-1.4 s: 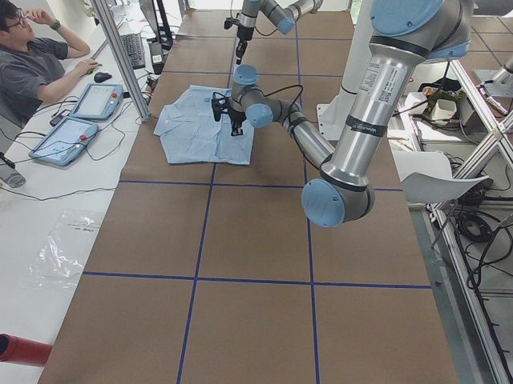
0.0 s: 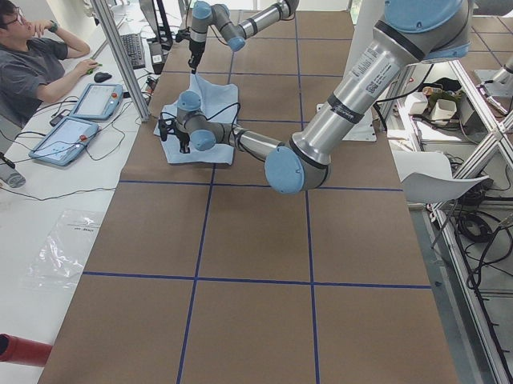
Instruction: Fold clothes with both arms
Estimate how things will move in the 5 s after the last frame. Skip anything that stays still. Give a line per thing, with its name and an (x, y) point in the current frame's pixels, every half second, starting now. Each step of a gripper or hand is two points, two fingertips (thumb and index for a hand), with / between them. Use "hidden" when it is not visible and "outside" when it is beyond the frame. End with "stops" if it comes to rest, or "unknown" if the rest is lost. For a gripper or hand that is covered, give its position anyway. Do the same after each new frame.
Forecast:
light blue shirt: (200, 125) (200, 125) (200, 126) (200, 126) (200, 126) (200, 126) (200, 126) (200, 126) (220, 117) (240, 107) (261, 97)
robot's left gripper: (183, 151)/(183, 151) (180, 150)/(180, 150) (179, 151)/(179, 149) (179, 154)/(177, 141) (180, 153)/(178, 135) stops
robot's right gripper: (194, 74)/(194, 74) (193, 76)/(193, 76) (194, 79)/(194, 78) (199, 84)/(203, 77) (221, 88)/(223, 80) (227, 89)/(229, 81) (231, 92)/(232, 86) (233, 91)/(233, 90) (240, 82)/(240, 82) (273, 68)/(273, 68) (314, 72)/(313, 72)

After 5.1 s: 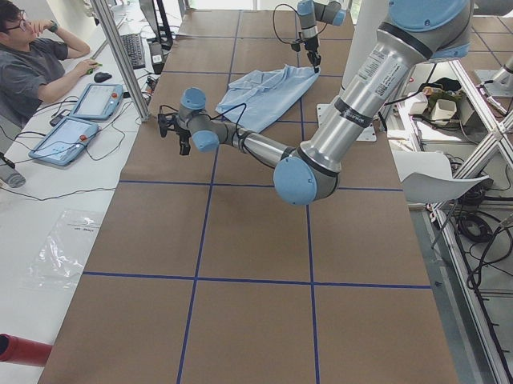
light blue shirt: (264, 95) (268, 96) (273, 96) (275, 97) (275, 97) (275, 97) (275, 97) (275, 97) (274, 96) (271, 97) (258, 104)
robot's left gripper: (182, 154)/(179, 135) (186, 150)/(184, 131) (219, 140)/(214, 123) (259, 132)/(252, 118) (267, 137)/(260, 124) (261, 136)/(255, 124) (258, 135)/(252, 124) (258, 135)/(253, 125) (257, 130)/(255, 126) (252, 125)/(252, 125) (229, 133)/(229, 133)
robot's right gripper: (317, 73)/(317, 73) (316, 76)/(312, 75) (285, 67)/(280, 64) (269, 62)/(266, 58) (267, 63)/(264, 59) stops

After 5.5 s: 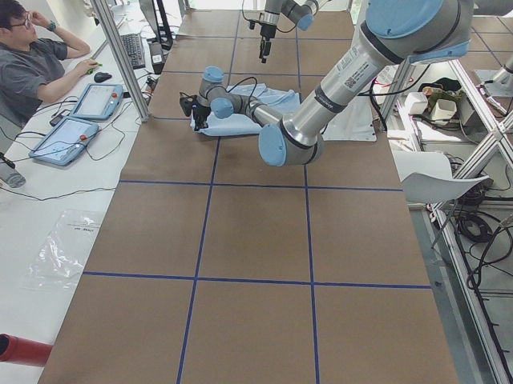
light blue shirt: (246, 110) (240, 113) (235, 115) stops
robot's left gripper: (197, 130)/(197, 130) (180, 131)/(180, 131) (176, 132)/(175, 125) (184, 143)/(182, 126) (201, 144)/(199, 127) (204, 145)/(203, 128) (205, 145)/(203, 127) (206, 143)/(203, 126) (208, 141)/(206, 124) (210, 141)/(208, 124) (227, 137)/(224, 120)
robot's right gripper: (263, 63)/(261, 59) (262, 65)/(260, 60) (260, 68)/(258, 63) (260, 80)/(257, 74) (267, 99)/(263, 89) (273, 109)/(269, 99) (273, 110)/(268, 99) (270, 106)/(264, 95) (268, 90)/(262, 78) (266, 78)/(260, 67) (265, 78)/(259, 69)

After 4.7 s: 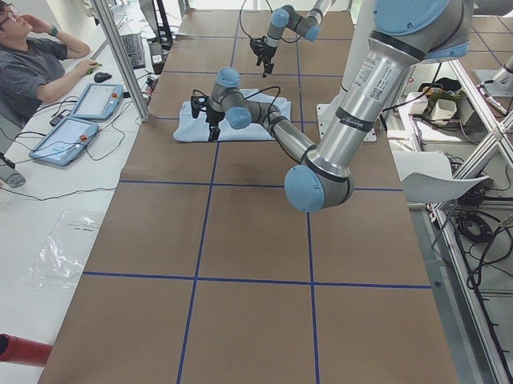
robot's left gripper: (211, 140)/(209, 123) (243, 134)/(238, 117) (285, 130)/(277, 114) (290, 138)/(282, 125) (290, 140)/(284, 129) (289, 138)/(285, 131) (287, 131)/(287, 131) stops
robot's right gripper: (264, 77)/(258, 67) (266, 79)/(261, 69) (268, 80)/(265, 72) (269, 80)/(266, 72) (269, 80)/(266, 72) (269, 79)/(266, 72) (269, 79)/(267, 72) (277, 89)/(280, 83) (280, 99)/(288, 92) (280, 105)/(289, 98) (284, 108)/(293, 100)

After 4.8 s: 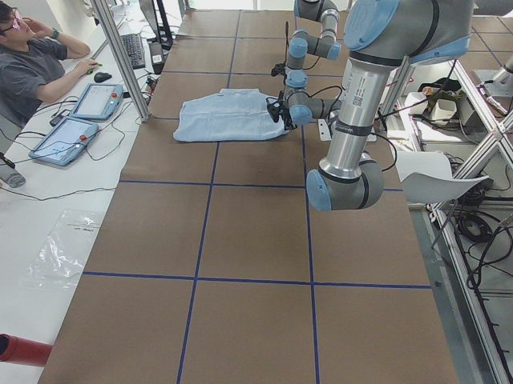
light blue shirt: (232, 117) (232, 117) (232, 117) (232, 117) (232, 116) (232, 116) (237, 116) (249, 116) (263, 117) (260, 118) (255, 119)
robot's left gripper: (286, 129)/(286, 129) (285, 129)/(285, 129) (285, 129)/(285, 129) (285, 129)/(285, 129) (285, 129)/(284, 129) (284, 128)/(284, 128) (288, 121)/(288, 121) (311, 110)/(311, 110) (320, 108)/(320, 108) (291, 110)/(291, 110) (257, 114)/(257, 114)
robot's right gripper: (283, 107)/(292, 99) (284, 109)/(293, 101) (284, 111)/(293, 102) (285, 111)/(291, 104) (287, 110)/(289, 107) (288, 108)/(288, 108) (291, 101)/(292, 101) (311, 90)/(311, 90) (311, 83)/(312, 83) (284, 82)/(284, 82) (257, 86)/(258, 85)

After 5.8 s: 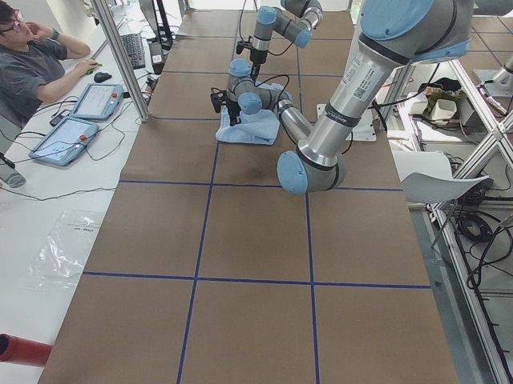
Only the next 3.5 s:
green-handled stick: (92, 69) (92, 69) (92, 68) (89, 67) (87, 66) (77, 45) (67, 36) (59, 35)
hand on the left: (27, 30)/(20, 23) (28, 30)/(21, 23) (29, 30)/(22, 22) (29, 29)/(22, 22) (29, 29)/(22, 21) (29, 19)/(23, 12) (34, 13)/(28, 6) (41, 11)/(34, 2)
hand on the right: (91, 62)/(100, 64) (91, 62)/(100, 64) (91, 61)/(99, 64) (89, 60)/(96, 63) (87, 58)/(93, 62) (79, 53)/(85, 56) (72, 48)/(79, 49) (66, 43)/(74, 44)

